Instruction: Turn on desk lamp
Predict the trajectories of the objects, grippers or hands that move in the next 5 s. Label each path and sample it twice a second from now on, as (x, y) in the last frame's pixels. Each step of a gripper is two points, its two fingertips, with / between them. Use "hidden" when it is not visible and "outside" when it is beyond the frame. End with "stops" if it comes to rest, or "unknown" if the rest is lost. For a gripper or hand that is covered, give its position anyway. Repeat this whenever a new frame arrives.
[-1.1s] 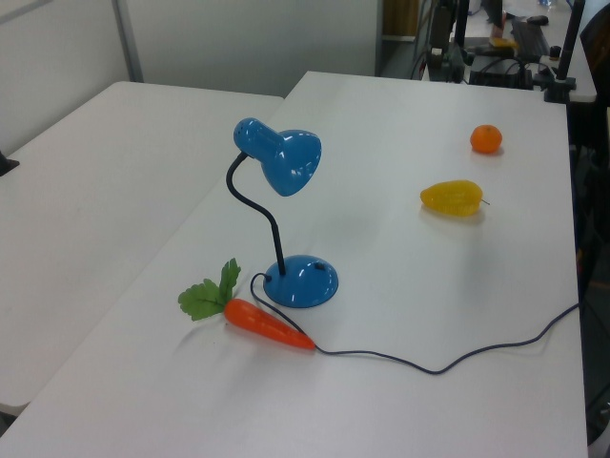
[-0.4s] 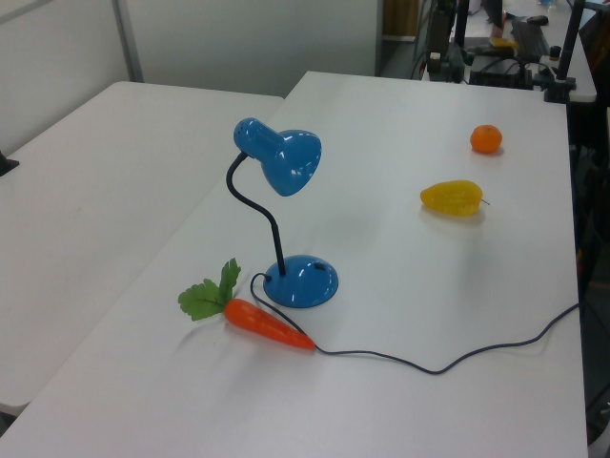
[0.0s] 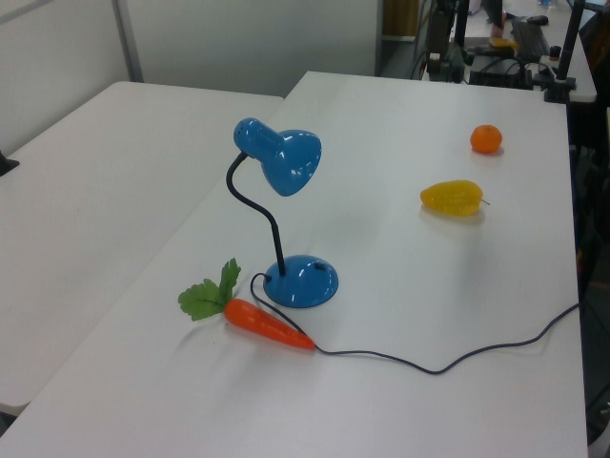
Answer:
gripper: (441, 58)/(434, 74) (433, 71)/(429, 81) (430, 86)/(429, 88) (412, 114)/(412, 115) (383, 152)/(383, 152) (354, 189)/(354, 189) (340, 218)/(340, 218) (327, 243)/(327, 244) (317, 255)/(317, 256) (315, 258)/(315, 258) (315, 267)/(315, 267)

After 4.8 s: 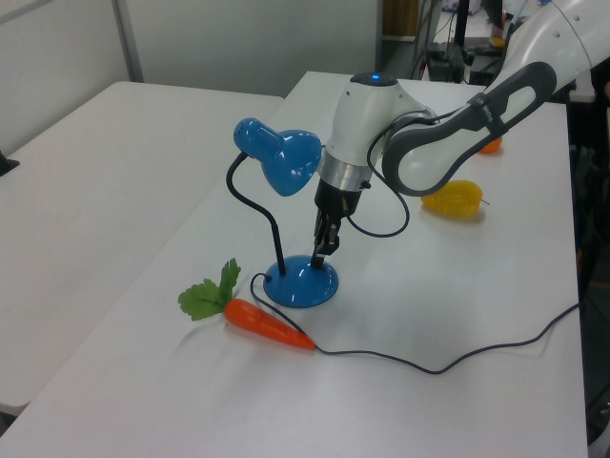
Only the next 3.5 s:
gripper: (316, 265)/(316, 265) (315, 267)/(315, 267) (315, 262)/(315, 262) (348, 232)/(348, 234) (392, 168)/(394, 185) (447, 95)/(448, 112) (452, 53)/(446, 67) (434, 50)/(427, 65)

